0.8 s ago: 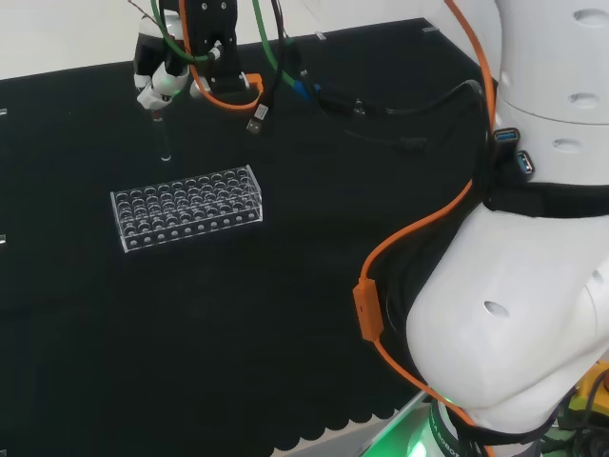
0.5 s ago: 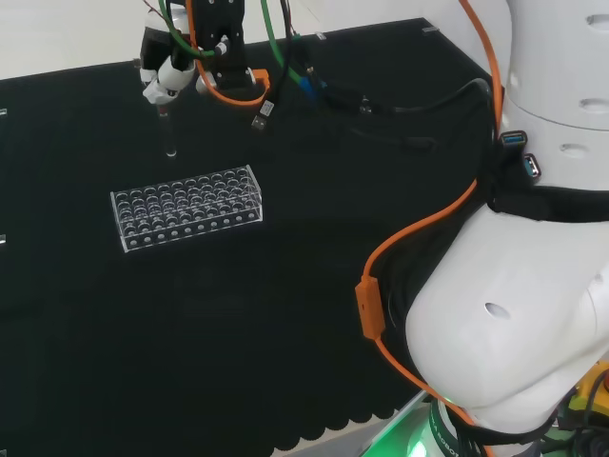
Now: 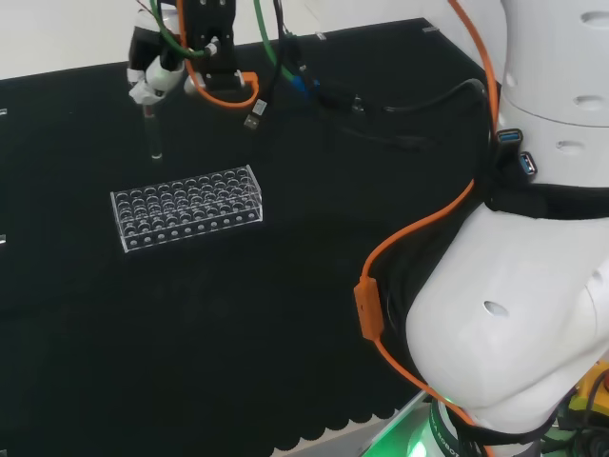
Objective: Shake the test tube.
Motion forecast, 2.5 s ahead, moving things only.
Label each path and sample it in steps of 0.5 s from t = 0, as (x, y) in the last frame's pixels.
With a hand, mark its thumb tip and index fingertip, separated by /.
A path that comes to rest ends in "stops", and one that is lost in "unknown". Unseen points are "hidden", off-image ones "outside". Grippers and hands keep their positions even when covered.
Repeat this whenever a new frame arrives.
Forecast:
clear test tube: (150, 125) (92, 134) (148, 126) (158, 125) (133, 132) (147, 132)
robot hand: (140, 96)/(140, 87) (83, 103)/(84, 94) (136, 97)/(138, 88) (146, 97)/(147, 87) (121, 103)/(121, 93) (135, 105)/(135, 95)

